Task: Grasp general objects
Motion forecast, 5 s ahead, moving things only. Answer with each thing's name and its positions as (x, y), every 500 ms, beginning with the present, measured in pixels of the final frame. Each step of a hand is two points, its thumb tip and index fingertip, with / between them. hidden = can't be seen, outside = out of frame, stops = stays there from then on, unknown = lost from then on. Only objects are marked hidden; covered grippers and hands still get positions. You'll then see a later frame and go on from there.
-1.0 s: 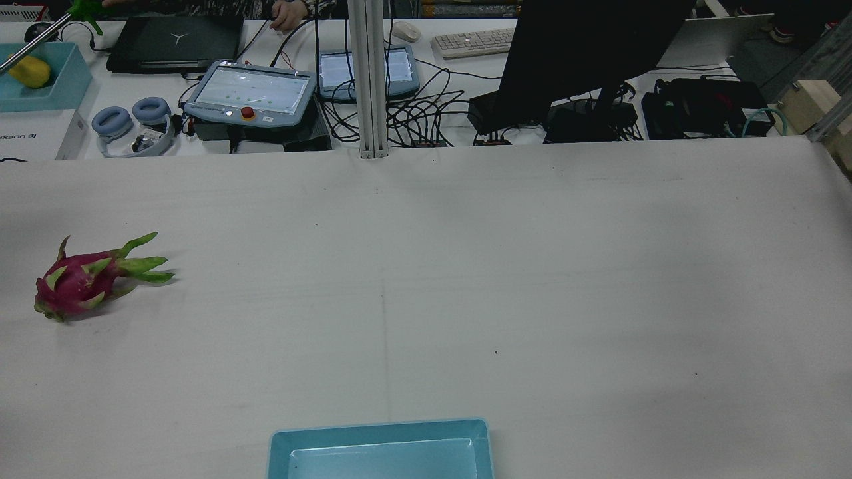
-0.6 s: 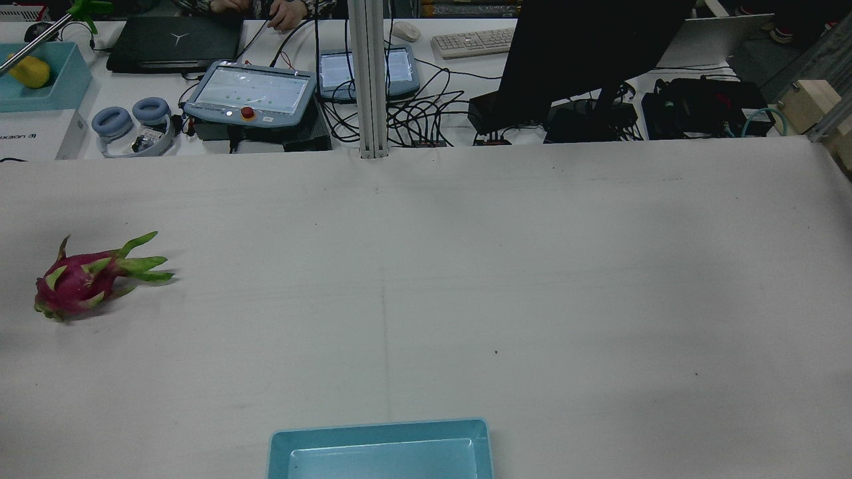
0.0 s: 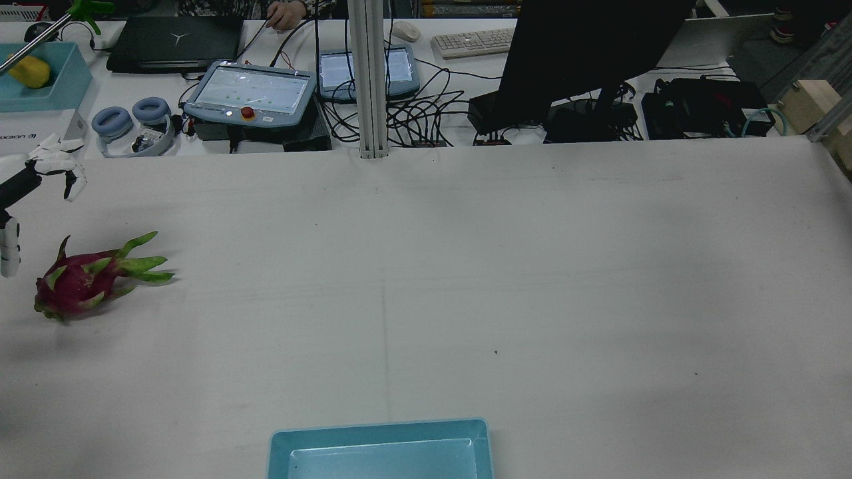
pink dragon fruit: (93, 279) (93, 279) (93, 279) (93, 279) (93, 279) (96, 281) (98, 282) (95, 284) (106, 281) (189, 288) (278, 309)
five-fingered robot hand: (8, 273)/(69, 198) (48, 282)/(121, 211) (14, 298)/(86, 231) (2, 306)/(69, 245) (22, 323)/(93, 255) (45, 331)/(113, 260) (54, 337)/(122, 262) (47, 334)/(113, 274) (58, 326)/(122, 275) (130, 323)/(198, 268) (209, 333)/(275, 275)

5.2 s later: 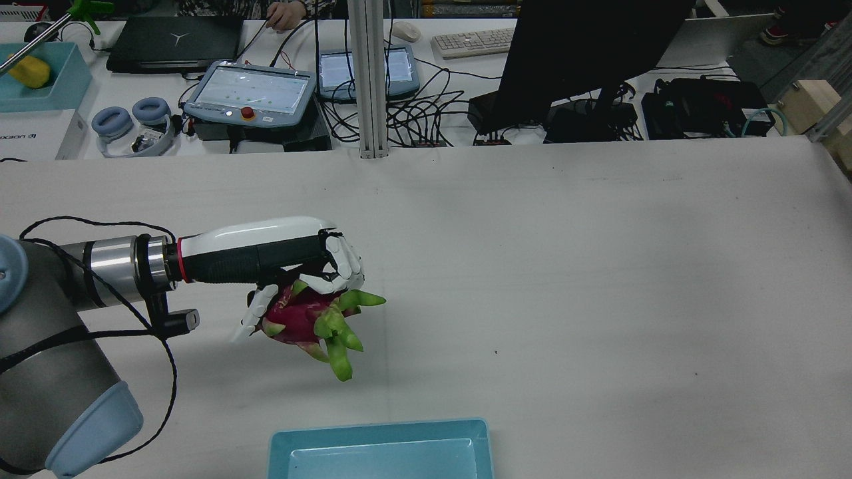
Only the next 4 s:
pink dragon fruit: (309, 317) (375, 419) (404, 453) (425, 478) stops
five-fingered robot hand: (237, 338)/(302, 278) (293, 429)/(371, 380) (329, 458)/(428, 436) (354, 478)/(463, 476) (344, 478)/(428, 465) (280, 414)/(343, 383) (185, 310)/(230, 260) (104, 269)/(128, 207) (34, 261)/(42, 195)

